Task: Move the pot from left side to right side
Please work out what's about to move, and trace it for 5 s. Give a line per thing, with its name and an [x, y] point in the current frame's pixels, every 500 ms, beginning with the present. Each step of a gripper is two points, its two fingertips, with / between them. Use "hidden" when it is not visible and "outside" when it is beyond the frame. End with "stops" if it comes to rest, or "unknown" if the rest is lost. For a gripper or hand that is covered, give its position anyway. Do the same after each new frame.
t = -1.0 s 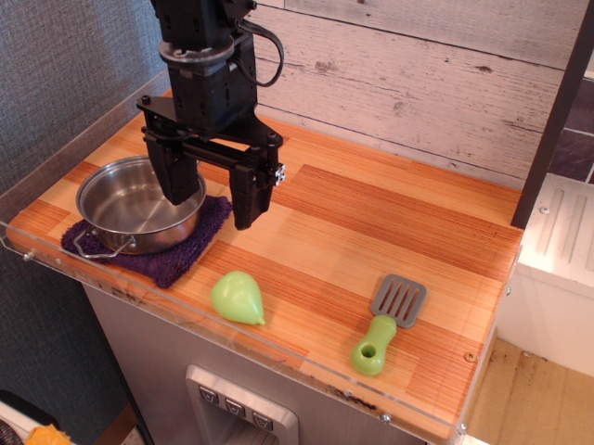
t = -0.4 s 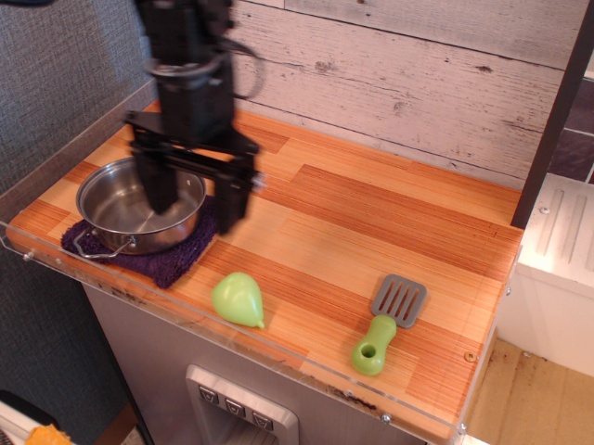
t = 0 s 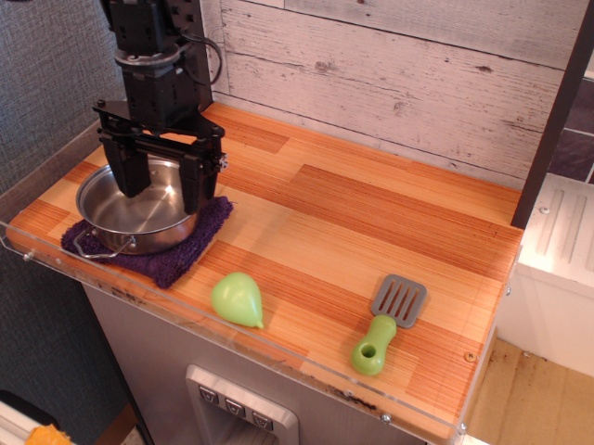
silver metal pot: [141, 205] [141, 205] [130, 204] [116, 202] [169, 191] [288, 194] [351, 222] [357, 208] [367, 212] [373, 216] [379, 221]
black robot gripper: [135, 193]/[193, 211] [145, 218]/[202, 236] [149, 220]/[188, 233] [152, 216]/[169, 223] [211, 203]/[224, 209] [333, 213]/[345, 220] [391, 245]/[404, 253] [393, 238]/[406, 246] [401, 252]/[415, 261] [331, 216]/[370, 235] [262, 181]/[325, 210]

